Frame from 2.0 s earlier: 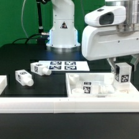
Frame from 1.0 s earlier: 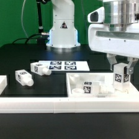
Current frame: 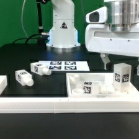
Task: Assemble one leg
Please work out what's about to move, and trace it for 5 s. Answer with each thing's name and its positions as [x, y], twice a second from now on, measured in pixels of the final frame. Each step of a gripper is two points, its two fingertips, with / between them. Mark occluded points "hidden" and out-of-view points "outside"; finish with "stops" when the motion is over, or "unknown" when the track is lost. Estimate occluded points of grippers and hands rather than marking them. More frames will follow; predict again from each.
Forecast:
gripper: [111, 70]/[135, 73] [110, 71]/[137, 71] [111, 74]/[133, 71] [117, 73]/[127, 71] [117, 72]/[129, 72] [117, 72]/[128, 74] [119, 72]/[127, 74] [113, 71]/[134, 75] [110, 72]/[136, 74] [109, 74]/[134, 72] [114, 74]/[129, 72]

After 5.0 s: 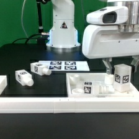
gripper: [114, 74]/[129, 72] [116, 73]/[128, 73] [118, 73]/[130, 74] [120, 73]/[127, 75] [118, 72]/[129, 76] [114, 72]/[136, 75] [110, 73]/[137, 74] [110, 75]/[131, 74] [115, 75]/[126, 74] [117, 74]/[129, 75] [120, 74]/[128, 76]

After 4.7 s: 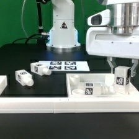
gripper: [118, 74]/[129, 75] [122, 74]/[128, 76] [119, 72]/[128, 76] [114, 72]/[134, 76] [110, 73]/[136, 74] [109, 74]/[134, 74] [116, 74]/[127, 74] [118, 73]/[128, 75] [121, 73]/[127, 76] [124, 73]/[126, 76] [119, 70]/[131, 76]

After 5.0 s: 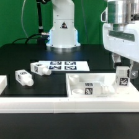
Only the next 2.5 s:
white table leg: [123, 81] [123, 81] [122, 81] [120, 81] [116, 81] [113, 81]
white square tabletop: [99, 87] [99, 87] [99, 87] [98, 86] [95, 85] [93, 85]
white table leg: [96, 89] [96, 89] [96, 89] [94, 88] [91, 88] [89, 87]
gripper: [119, 70]/[131, 76] [115, 71]/[135, 76] [109, 70]/[136, 72] [113, 71]/[130, 72] [114, 71]/[126, 72] [105, 69]/[120, 71]

